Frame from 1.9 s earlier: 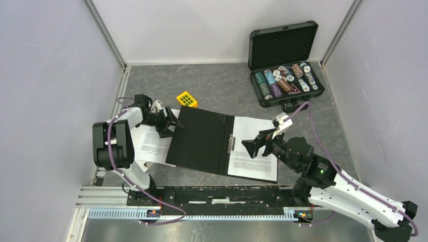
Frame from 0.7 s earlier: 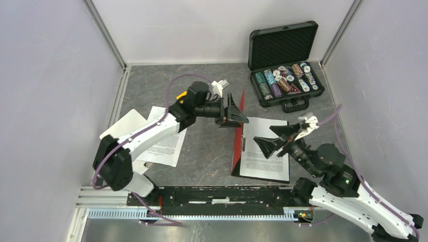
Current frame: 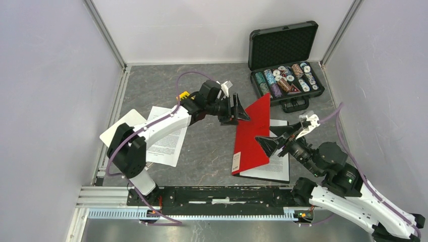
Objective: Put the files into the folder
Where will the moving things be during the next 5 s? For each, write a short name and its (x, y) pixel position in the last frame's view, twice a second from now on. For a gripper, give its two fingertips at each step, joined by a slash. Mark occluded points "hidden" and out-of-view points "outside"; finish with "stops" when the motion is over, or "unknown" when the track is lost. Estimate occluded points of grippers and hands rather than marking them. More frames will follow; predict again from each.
red folder with black lining: (259, 143) (264, 148) (270, 147) (281, 145) (288, 144) stops
robot's left gripper: (239, 123)/(250, 120) (182, 114)/(198, 108) (170, 139)/(187, 132) (157, 145)/(171, 133) (131, 155)/(139, 138) (131, 169)/(135, 152) (139, 168)/(141, 150) (146, 168)/(147, 149) (160, 170)/(161, 151) (163, 160)/(162, 145) (161, 154)/(160, 142)
robot's right gripper: (255, 136)/(267, 127) (234, 150)/(241, 146) (229, 154)/(236, 151) (251, 150)/(258, 149) (227, 152)/(239, 144) (200, 161)/(207, 144) (190, 163)/(195, 145) (196, 160)/(204, 143) (199, 155)/(208, 138) stops

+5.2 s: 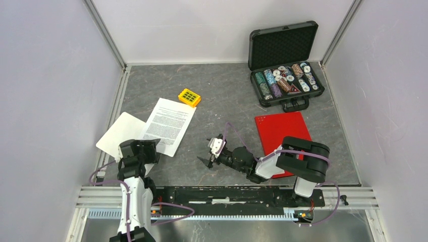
printed paper sheet: (166, 126) (166, 123) (164, 121) (136, 109) (136, 105) (131, 103) (137, 107) (156, 115) (173, 130) (197, 142) (202, 142)
white clipboard: (132, 144) (132, 144) (132, 144) (134, 144) (134, 144) (142, 145) (162, 146) (186, 148) (199, 146) (204, 146) (204, 146)
yellow grid block: (189, 98) (190, 98) (190, 98) (180, 97) stops
robot's left gripper: (160, 152)/(159, 140) (158, 144)/(158, 137) (157, 135)/(157, 135) (135, 105)/(135, 105) (123, 93)/(123, 93) (118, 94)/(118, 94) (124, 96)/(124, 96) (151, 108)/(151, 108) (172, 124)/(172, 124) (189, 133)/(189, 133) (187, 135)/(187, 135)
robot's right gripper: (197, 156)/(205, 140) (196, 157)/(205, 141) (192, 156)/(200, 140) (170, 151)/(178, 138) (157, 148)/(165, 139) (159, 149)/(164, 143) (193, 149)/(196, 145) (216, 143)/(219, 139) (230, 142)/(232, 137) (237, 138)/(241, 131) (234, 138)/(244, 135)

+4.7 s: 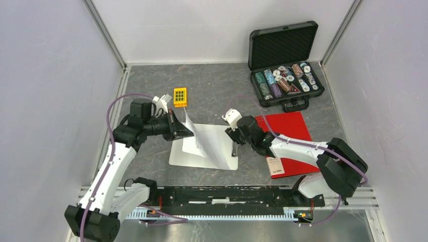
robot's left gripper: (193, 134)/(193, 134) (182, 138)/(182, 138) (176, 140)/(176, 140) (184, 139)/(184, 139) (184, 139)/(184, 139) (185, 143)/(185, 143) (183, 145)/(183, 145) (182, 145)/(184, 145) (183, 149)/(185, 148) (184, 152)/(186, 151) (185, 153)/(187, 152)
robot's right gripper: (234, 136)/(241, 129) (234, 140)/(247, 137) (232, 143)/(241, 141) (234, 143)/(240, 141) (236, 141)/(244, 138) (236, 144)/(243, 141) (239, 142)/(240, 142) stops

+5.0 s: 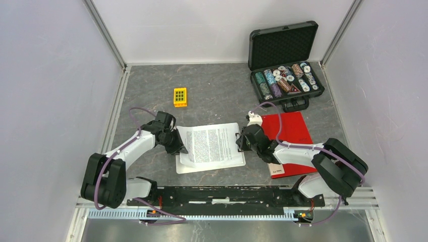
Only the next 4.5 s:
robot's left gripper: (185, 153)/(187, 152) (185, 155)/(188, 153) (178, 155)/(191, 149) (176, 152)/(189, 146) (177, 159)/(190, 151) (178, 159)/(191, 151) (177, 158)/(190, 150) (177, 127)/(192, 120) (183, 114)/(195, 115) (175, 130)/(189, 132)
robot's right gripper: (239, 141)/(240, 141) (239, 141)/(240, 141) (239, 141)/(240, 141) (239, 141)/(240, 141) (239, 141)/(240, 141) (239, 141)/(240, 141) (237, 142)/(242, 142) (234, 132)/(251, 128) (272, 120)/(293, 118) (276, 134)/(295, 132)

